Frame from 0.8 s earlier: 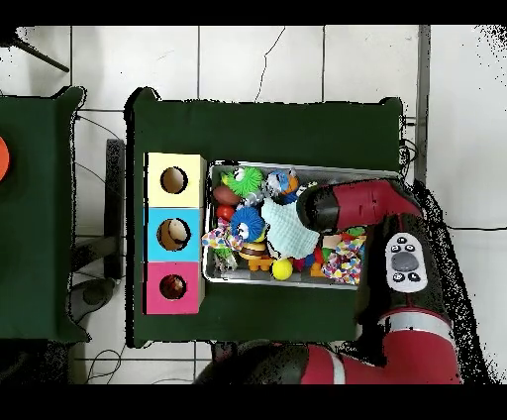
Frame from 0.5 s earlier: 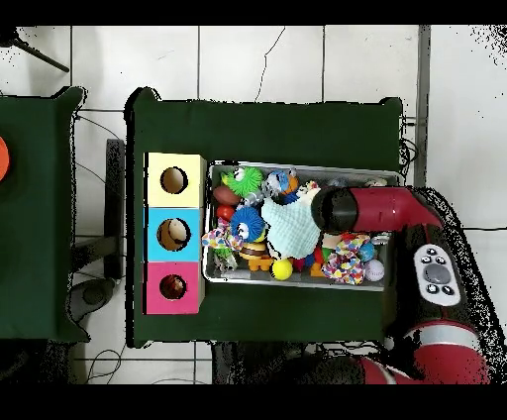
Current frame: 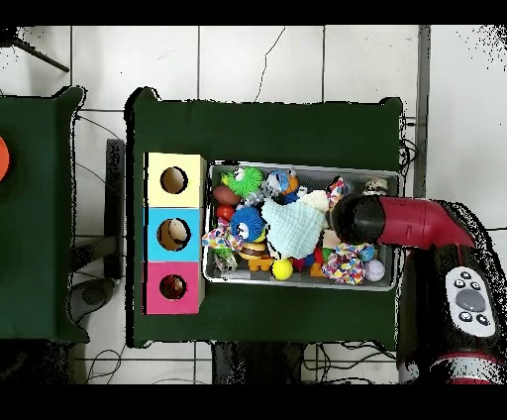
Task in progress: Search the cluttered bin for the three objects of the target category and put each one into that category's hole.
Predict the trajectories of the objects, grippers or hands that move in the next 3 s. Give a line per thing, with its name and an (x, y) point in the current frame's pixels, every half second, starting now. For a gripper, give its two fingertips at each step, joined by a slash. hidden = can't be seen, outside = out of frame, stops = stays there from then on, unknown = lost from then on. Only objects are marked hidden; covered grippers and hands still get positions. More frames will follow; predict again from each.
small yellow plush toy: (325, 203) hidden (330, 254) (306, 258) (280, 284) (249, 312) (225, 325)
gripper: (365, 208)/(365, 208) (348, 234)/(348, 234) (338, 237)/(338, 237) (319, 246)/(319, 246) (292, 269)/(292, 269) (261, 300)/(261, 300) (239, 317)/(239, 317)

